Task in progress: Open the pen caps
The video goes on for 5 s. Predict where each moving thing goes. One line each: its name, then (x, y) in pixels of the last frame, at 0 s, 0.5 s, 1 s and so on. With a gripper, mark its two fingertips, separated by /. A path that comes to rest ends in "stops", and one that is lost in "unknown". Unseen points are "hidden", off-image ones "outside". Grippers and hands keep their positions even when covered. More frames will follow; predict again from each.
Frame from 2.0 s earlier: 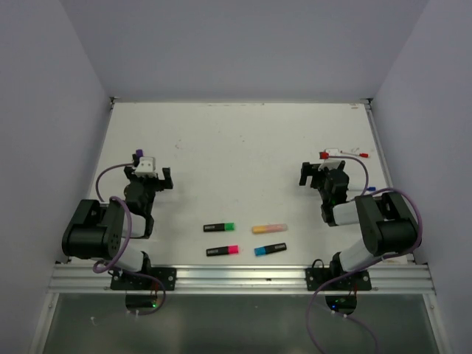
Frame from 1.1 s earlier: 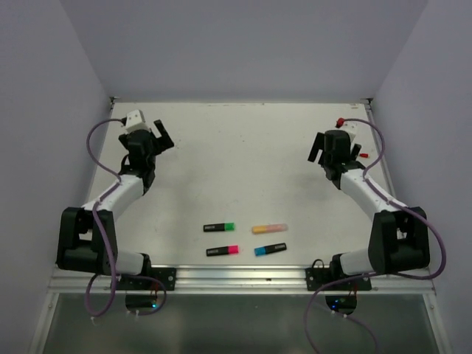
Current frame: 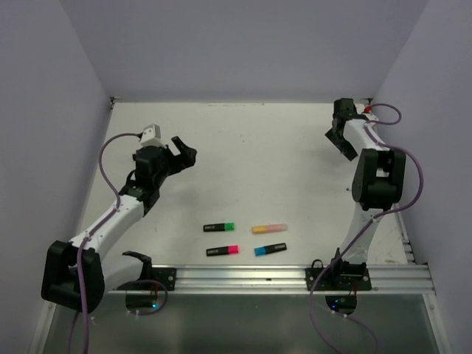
white pen body with red tip: hidden hidden hidden hidden hidden hidden hidden (352, 155) (348, 161) (328, 161) (297, 159)
robot's left gripper: (174, 158)/(194, 150) (178, 159)/(199, 152) (178, 158)/(198, 151) (181, 159)/(201, 154) (183, 159)/(203, 154) (185, 162)/(205, 157) (185, 163)/(205, 158) (185, 163)/(205, 158) (185, 163)/(205, 158) (189, 160)/(209, 156) (212, 162)/(228, 160)
robot's right gripper: (337, 141)/(352, 157) (327, 150)/(342, 165) (309, 133)/(321, 149) (327, 140)/(338, 157) (332, 142)/(342, 158) (344, 143)/(353, 159) (347, 145)/(354, 157) (351, 154)/(353, 156) (351, 162)/(351, 163) (327, 157)/(328, 157) (289, 157)/(290, 157)

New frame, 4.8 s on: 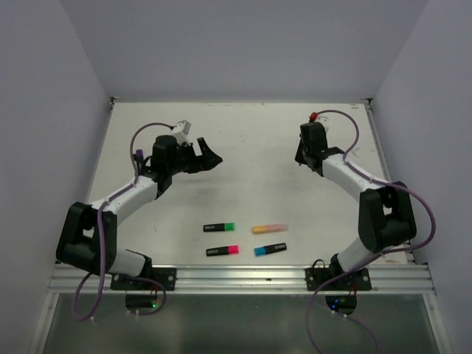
white pen body with red tip: (305, 156) (279, 166) (252, 177) (247, 181) (245, 182) (245, 183) hidden (241, 176) hidden hidden (256, 183)
red pen cap: hidden hidden (244, 166) (240, 170) (240, 171) (240, 171) hidden (236, 163) hidden hidden (214, 147)
robot's left gripper: (203, 161)/(221, 159) (222, 164)/(234, 160) (232, 166)/(242, 161) (239, 170)/(246, 165) (242, 168)/(244, 167) (243, 168)/(244, 168) (242, 165)/(243, 164) (238, 159)/(239, 158) (234, 157)/(235, 156) (220, 136)/(220, 135) (217, 146)/(219, 145)
robot's right gripper: (302, 154)/(303, 154) (262, 170)/(263, 169) (252, 176)/(252, 176) (247, 178)/(248, 178) (245, 181)/(245, 181) (241, 181)/(247, 179) (244, 179)/(245, 179) (240, 174)/(240, 174) (240, 171)/(240, 171) (244, 191)/(244, 191) (254, 179)/(254, 179)

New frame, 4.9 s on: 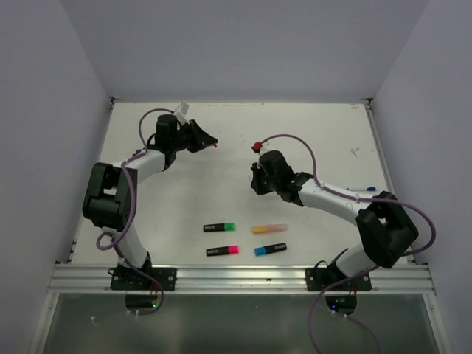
white pen body with red tip: (254, 184) (268, 175) (268, 173) (269, 174) (269, 175) (269, 175) (269, 175) (269, 175) (269, 175) (269, 175) hidden
red pen cap: (214, 144) (214, 165) (213, 175) (213, 178) (213, 178) (213, 178) hidden hidden hidden hidden (213, 178)
white pen body with blue tip: (358, 190) hidden hidden hidden hidden (358, 190) (358, 190) (358, 189) (358, 186) (317, 162) (275, 174)
blue pen cap: (371, 189) hidden (371, 189) (371, 189) hidden hidden (371, 189) (371, 189) hidden hidden (251, 167)
robot's left gripper: (215, 141)/(216, 140) (213, 165)/(215, 164) (212, 174)/(215, 174) (206, 174)/(216, 174) (200, 162)/(216, 161) (207, 166)/(223, 166) (221, 173)/(237, 175) (222, 174)/(238, 176) (222, 173)/(239, 175) (229, 175)/(245, 177) (236, 169)/(247, 166)
robot's right gripper: (253, 183)/(253, 183) (269, 174)/(269, 174) (268, 174)/(269, 174) (266, 172)/(269, 172) (266, 168)/(278, 168) (327, 156)/(345, 165) (348, 170)/(361, 182) (351, 180)/(358, 188) (355, 183)/(356, 183) (316, 164)/(317, 165) (267, 187)/(268, 187)

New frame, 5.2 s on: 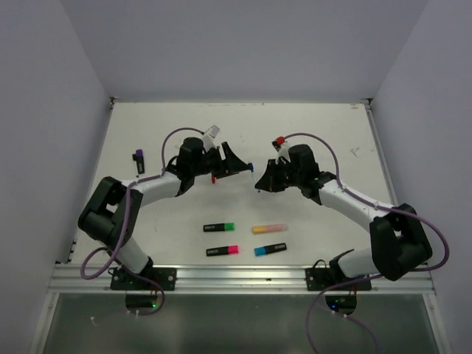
white pen body with blue tip: (255, 181) (246, 182) (244, 182) (245, 183) hidden (239, 186) (258, 181) (278, 170) (278, 174) stops
blue pen cap: (251, 167) (243, 170) (242, 170) (242, 171) hidden (219, 166) (206, 170) (206, 180) stops
robot's left gripper: (238, 170)/(248, 166) (242, 170)/(248, 167) (244, 168)/(245, 168) (243, 169)/(244, 168) (236, 174)/(238, 173) (215, 157)/(216, 156) (202, 168)/(204, 167) (204, 179)/(206, 178) (202, 179)/(211, 176) (198, 178)/(210, 174) (190, 166)/(205, 161)
robot's right gripper: (257, 184)/(257, 184) (248, 186)/(248, 186) (244, 186)/(246, 186) (241, 184)/(242, 184) (241, 188)/(242, 187) (231, 203)/(231, 203) (256, 176)/(257, 176) (280, 173)/(281, 173) (276, 175)/(276, 175) (273, 173)/(277, 173) (273, 168)/(284, 168)

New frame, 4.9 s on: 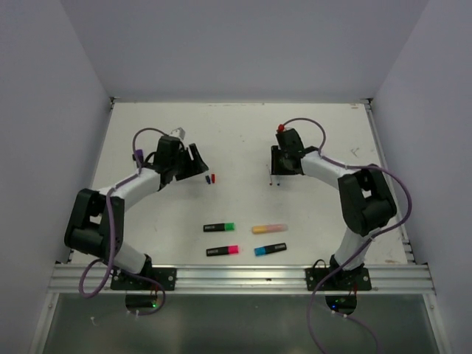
white pen body with black tip: (136, 167) hidden (136, 167) (136, 167) (136, 167) (136, 167) (132, 167) (132, 170) (156, 153) (219, 162) (227, 164)
black pen cap: (134, 157) hidden hidden (134, 157) (134, 157) hidden hidden hidden (150, 141) (217, 148) (226, 150)
robot's left gripper: (192, 172)/(206, 167) (170, 141)/(187, 135) (146, 146)/(161, 140) (119, 160)/(132, 152) (122, 166)/(131, 160) (126, 170)/(135, 165) (127, 171)/(133, 167) (129, 175)/(130, 174) (158, 153)/(159, 152) (219, 162)/(220, 161) (227, 164)/(228, 164)
robot's right gripper: (273, 170)/(281, 170) (264, 183)/(278, 183) (256, 178)/(270, 178) (256, 187)/(269, 186) (257, 188)/(270, 187) (257, 189)/(270, 187) (257, 189)/(270, 188) (256, 189)/(269, 188) (244, 181)/(257, 181) (222, 163)/(231, 166) (224, 157)/(230, 160)

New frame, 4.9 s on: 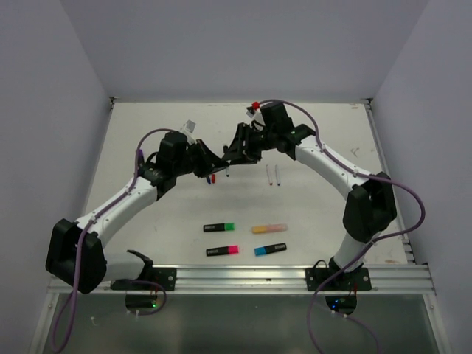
white pen body with black tip: (226, 164) (228, 163) (229, 165) (234, 178) (234, 179) (232, 176) (234, 176) (239, 175) (246, 175) (269, 174) (283, 178)
black pen cap: (226, 150) (227, 149) (227, 151) (232, 162) (231, 164) (230, 162) (232, 162) (234, 162) (229, 165) (210, 172) (202, 181)
robot's left gripper: (227, 164)/(228, 164) (228, 163)/(229, 163) (226, 165)/(230, 162) (222, 158)/(232, 151) (224, 160)/(231, 155) (227, 161)/(231, 158) (232, 160)/(232, 160) (232, 159)/(232, 159) (227, 153)/(227, 153) (209, 163)/(209, 163) (202, 176)/(202, 176)
robot's right gripper: (223, 157)/(230, 161) (226, 156)/(230, 158) (225, 157)/(225, 157) (232, 171)/(232, 171) (231, 172)/(231, 172) (229, 169)/(229, 169) (229, 173)/(231, 173) (235, 173)/(235, 173) (237, 182)/(237, 182) (256, 169)/(256, 169) (285, 176)/(286, 176)

